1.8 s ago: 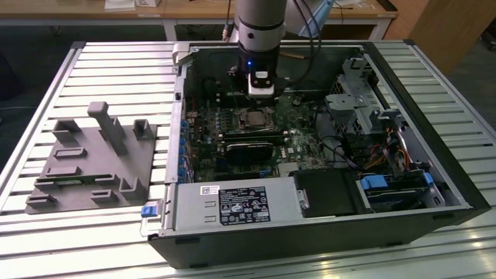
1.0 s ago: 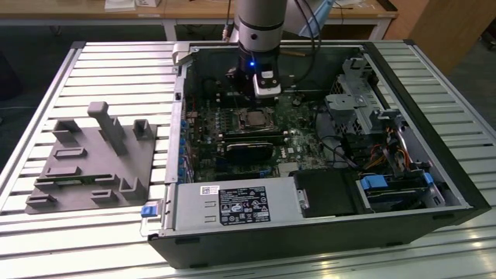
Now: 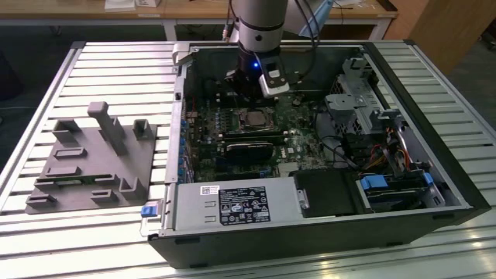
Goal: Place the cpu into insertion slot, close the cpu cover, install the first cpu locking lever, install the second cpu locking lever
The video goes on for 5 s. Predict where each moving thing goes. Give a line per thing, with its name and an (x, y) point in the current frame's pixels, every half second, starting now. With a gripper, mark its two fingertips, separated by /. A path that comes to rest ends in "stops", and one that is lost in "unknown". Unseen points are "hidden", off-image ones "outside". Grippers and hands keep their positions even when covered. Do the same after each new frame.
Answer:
gripper: (253, 112)/(253, 112) (253, 112)/(253, 112) (254, 113)/(254, 113) (254, 114)/(254, 114) (254, 114)/(254, 114) (255, 115)/(255, 115) (256, 116)/(256, 116) (254, 117)/(254, 117) (251, 118)/(251, 118) stops

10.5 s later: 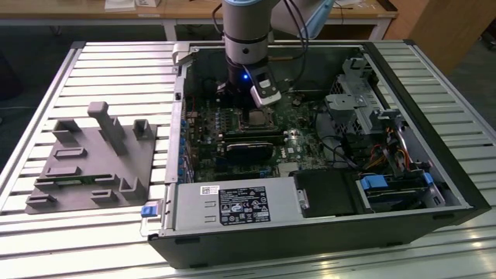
gripper: (247, 121)/(247, 121) (248, 119)/(247, 119) (248, 118)/(247, 118) (249, 118)/(249, 118) (255, 117)/(255, 117) (260, 117)/(259, 117) (260, 116)/(259, 116) (260, 113)/(260, 113) stops

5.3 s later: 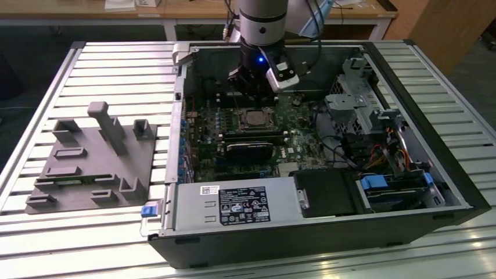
gripper: (259, 111)/(258, 111) (256, 111)/(256, 111) (253, 111)/(252, 111) (250, 111)/(250, 111) (247, 112)/(247, 112) (245, 112)/(244, 112) (242, 112)/(242, 112) (239, 112)/(239, 112) (237, 112)/(236, 112) (234, 112)/(233, 112) (232, 110)/(232, 110)

